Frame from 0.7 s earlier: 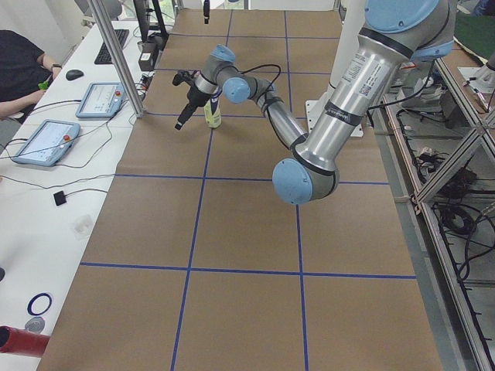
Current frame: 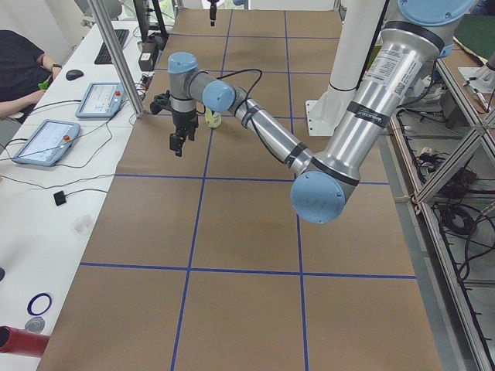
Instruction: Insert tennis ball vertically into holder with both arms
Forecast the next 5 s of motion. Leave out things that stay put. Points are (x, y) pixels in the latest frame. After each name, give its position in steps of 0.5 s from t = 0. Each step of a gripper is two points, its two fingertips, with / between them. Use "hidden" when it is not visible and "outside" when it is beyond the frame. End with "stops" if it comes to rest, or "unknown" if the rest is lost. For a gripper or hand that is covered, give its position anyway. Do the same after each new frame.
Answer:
robot's left gripper: (176, 169)/(189, 153) (179, 216)/(191, 196) (191, 244)/(201, 220) (198, 258)/(205, 231) (212, 268)/(218, 240) (219, 263)/(222, 234) stops
robot's right gripper: (213, 27)/(215, 21) (224, 16)/(223, 10) (235, 11)/(234, 5) (235, 11)/(235, 5) (237, 11)/(237, 6) (239, 12)/(239, 6) (241, 11)/(241, 6) (241, 5)/outside stops

